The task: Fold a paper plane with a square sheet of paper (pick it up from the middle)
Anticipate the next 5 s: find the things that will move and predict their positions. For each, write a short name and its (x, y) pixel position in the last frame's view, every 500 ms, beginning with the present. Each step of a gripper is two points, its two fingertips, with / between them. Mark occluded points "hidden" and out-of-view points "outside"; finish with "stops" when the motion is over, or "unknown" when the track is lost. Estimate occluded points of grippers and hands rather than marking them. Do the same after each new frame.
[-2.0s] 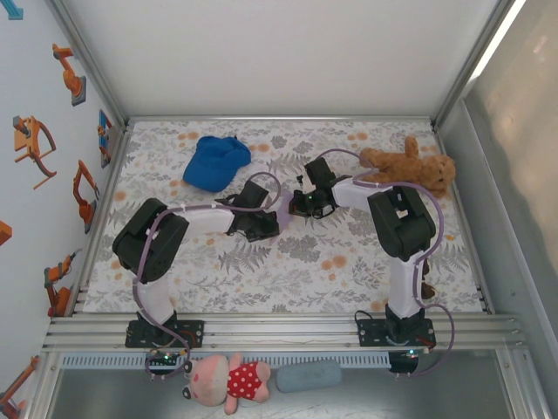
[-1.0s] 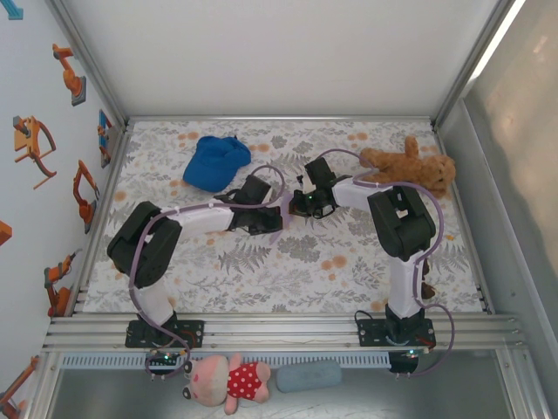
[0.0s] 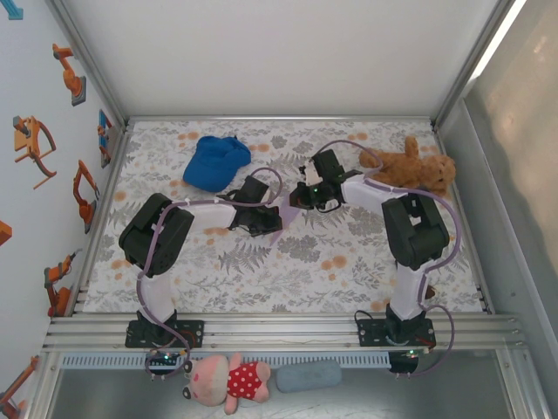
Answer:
robot's left gripper: (281, 229)/(282, 229) (281, 229)/(282, 229) (280, 229)/(281, 229) (281, 230)/(282, 230) (282, 231)/(282, 231) (281, 231)/(282, 231) (281, 231)/(282, 231) (281, 232)/(282, 232) (287, 224)/(288, 224) (288, 228)/(288, 228) (277, 246)/(277, 246)
robot's right gripper: (289, 204)/(289, 204) (285, 216)/(286, 216) (288, 215)/(288, 215) (308, 197)/(308, 197) (309, 187)/(309, 188) (294, 202)/(294, 202) (310, 190)/(310, 190) (288, 207)/(288, 207) stops

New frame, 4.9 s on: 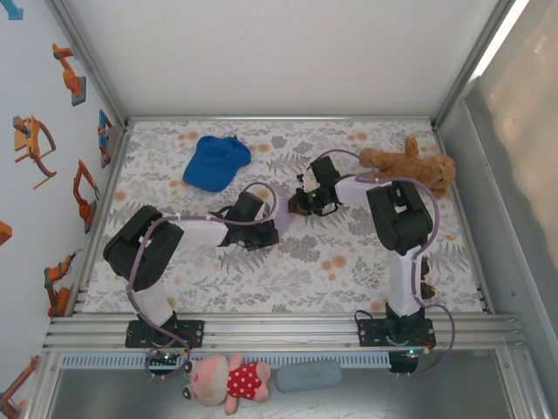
purple paper plane: (288, 215) (288, 216) (288, 216) (288, 216) (290, 216) (293, 215) (294, 213) (287, 202) (269, 209) stops
robot's left gripper: (278, 242)/(279, 242) (267, 256)/(268, 255) (246, 229)/(260, 226) (227, 231)/(248, 224) (224, 233)/(245, 226) (225, 234)/(246, 227) (226, 234)/(246, 226) (216, 226)/(235, 216) (216, 222)/(233, 211) (244, 228)/(259, 218) (255, 219)/(266, 210)
robot's right gripper: (288, 211)/(288, 211) (291, 209)/(291, 209) (286, 197)/(300, 199) (272, 210)/(288, 210) (282, 214)/(294, 214) (286, 213)/(294, 213) (290, 211)/(291, 211) (281, 187)/(281, 187) (271, 201)/(271, 201) (280, 206)/(280, 206) (280, 206)/(280, 206)

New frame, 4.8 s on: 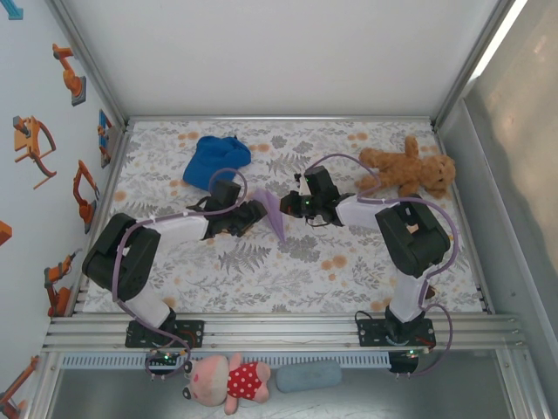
robot's left gripper: (253, 224)/(265, 214) (255, 220)/(264, 212) (259, 216)/(261, 215) (261, 215)/(262, 215) (255, 216)/(256, 216) (255, 218)/(257, 217) (256, 220)/(258, 219) (250, 221)/(256, 218) (265, 221)/(274, 216) (272, 229)/(282, 224) (280, 227)/(290, 221)

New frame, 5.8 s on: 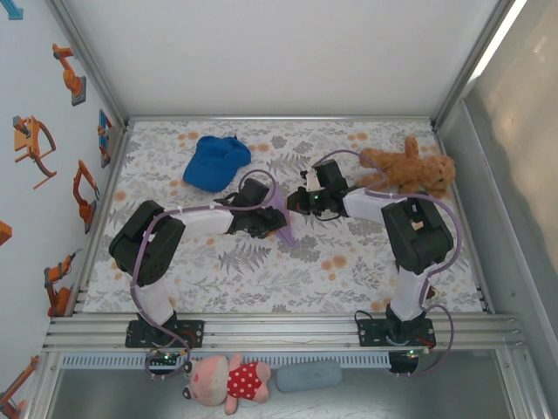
purple paper plane: (276, 214) (278, 215) (276, 207) (273, 196) (270, 196) (269, 196) (269, 194) (269, 191) stops
robot's left gripper: (278, 229)/(285, 226) (282, 226)/(286, 224) (278, 220)/(278, 220) (273, 202)/(273, 202) (269, 202)/(272, 202) (267, 207)/(273, 208) (266, 209)/(276, 209) (266, 204)/(277, 205) (267, 198)/(277, 199) (266, 194)/(277, 195) (262, 196)/(275, 195)
robot's right gripper: (285, 206)/(285, 206) (285, 206)/(285, 206) (301, 187)/(307, 189) (315, 195)/(322, 197) (317, 198)/(323, 200) stops

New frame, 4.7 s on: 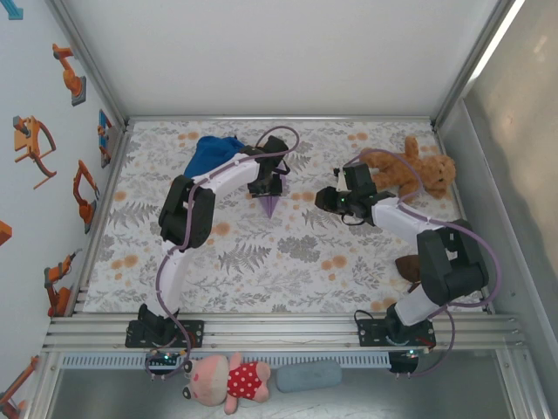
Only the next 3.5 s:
robot's left gripper: (263, 194)/(275, 194) (262, 196)/(276, 195) (262, 192)/(278, 192) (222, 177)/(250, 172) (158, 202)/(188, 192) (141, 200)/(172, 193) (151, 197)/(181, 195) (156, 198)/(185, 196)
robot's right gripper: (317, 200)/(323, 202) (317, 201)/(323, 202) (319, 199)/(325, 201) (345, 176)/(364, 181) (390, 176)/(421, 188) (388, 201)/(417, 209) (377, 195)/(405, 198) (374, 193)/(403, 196)

